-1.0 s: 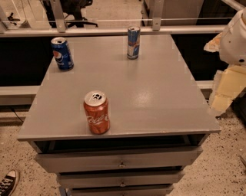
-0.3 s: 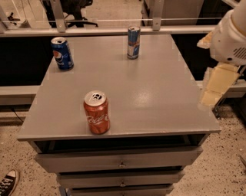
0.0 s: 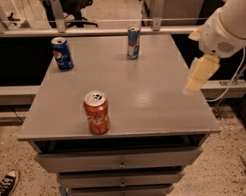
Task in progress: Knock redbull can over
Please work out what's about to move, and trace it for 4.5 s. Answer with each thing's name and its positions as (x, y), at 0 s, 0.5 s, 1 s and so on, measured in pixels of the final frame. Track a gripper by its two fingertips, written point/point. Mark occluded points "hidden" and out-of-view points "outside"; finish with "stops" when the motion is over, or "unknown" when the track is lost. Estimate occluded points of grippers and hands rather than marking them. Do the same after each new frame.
blue and silver Red Bull can: (133, 43) (133, 43) (133, 43) (133, 43) (133, 43) (129, 45) (116, 51) (111, 51) (106, 52) (106, 51)
robot gripper: (187, 93)/(189, 37) (170, 70)/(181, 24) (157, 55)/(173, 18) (143, 52)/(160, 21) (128, 49)/(146, 24) (117, 50)/(134, 26) (110, 51)/(124, 24) (117, 53)/(130, 20) (125, 55)/(136, 16) (146, 56)/(158, 16)

